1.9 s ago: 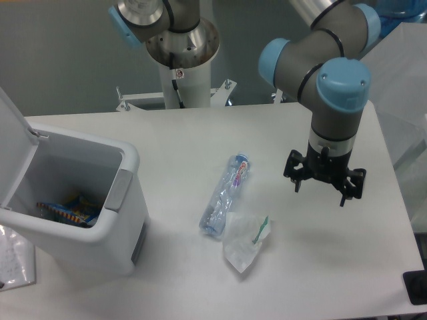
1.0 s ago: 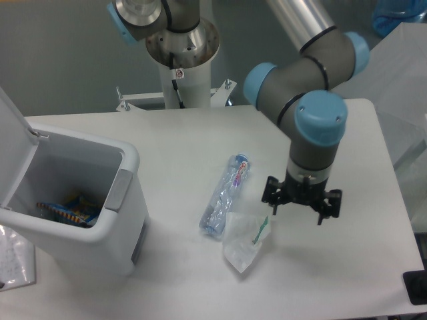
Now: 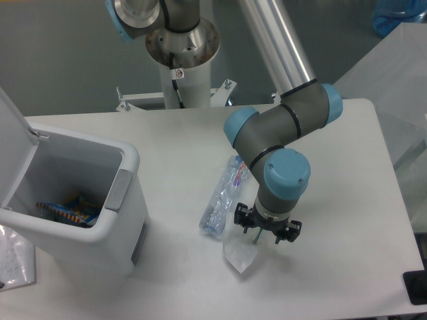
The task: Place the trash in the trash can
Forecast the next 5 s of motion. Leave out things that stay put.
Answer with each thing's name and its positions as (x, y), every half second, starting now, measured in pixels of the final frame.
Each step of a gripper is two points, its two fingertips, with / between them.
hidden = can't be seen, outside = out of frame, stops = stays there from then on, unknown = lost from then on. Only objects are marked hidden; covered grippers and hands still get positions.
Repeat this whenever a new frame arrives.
white plastic wrapper: (245, 240) (246, 245) (245, 254) (222, 249) (179, 236) (110, 218) (65, 208) (65, 200) hidden hidden hidden
gripper: (278, 240)/(247, 230) (261, 237)/(261, 237) (264, 241)/(264, 241) (249, 239)/(249, 239) (211, 225)/(211, 225) (134, 207)/(134, 207) (91, 203)/(91, 203) (99, 198)/(58, 179) (136, 199)/(86, 178) (260, 221)/(212, 211) (272, 229)/(231, 221)

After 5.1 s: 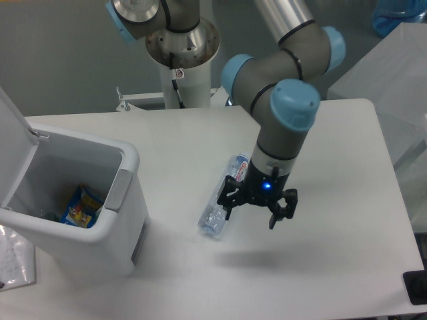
clear plastic bottle: (225, 195) (225, 195) (225, 195) (225, 195) (225, 195) (229, 198) (231, 204) (235, 215) (227, 218) (198, 207) (132, 177)
gripper: (271, 226)/(231, 217) (254, 226)/(217, 216) (247, 223)/(212, 213) (234, 221)/(201, 209) (233, 223)/(200, 211) (236, 223)/(209, 214) (234, 228)/(217, 222) (238, 239)/(219, 233) (244, 246)/(220, 240) (210, 234)/(181, 223) (146, 186)/(115, 166)

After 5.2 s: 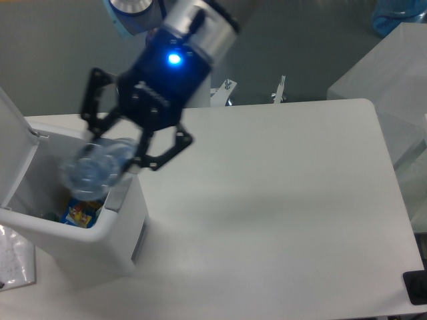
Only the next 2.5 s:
clear plastic bottle: (103, 164) (48, 181) (66, 187) (83, 191) stops
gripper: (114, 179)/(82, 157) (44, 202)/(16, 178) (56, 211)/(9, 168) (69, 212)/(21, 169) (244, 224)/(194, 199) (336, 232)/(285, 220)

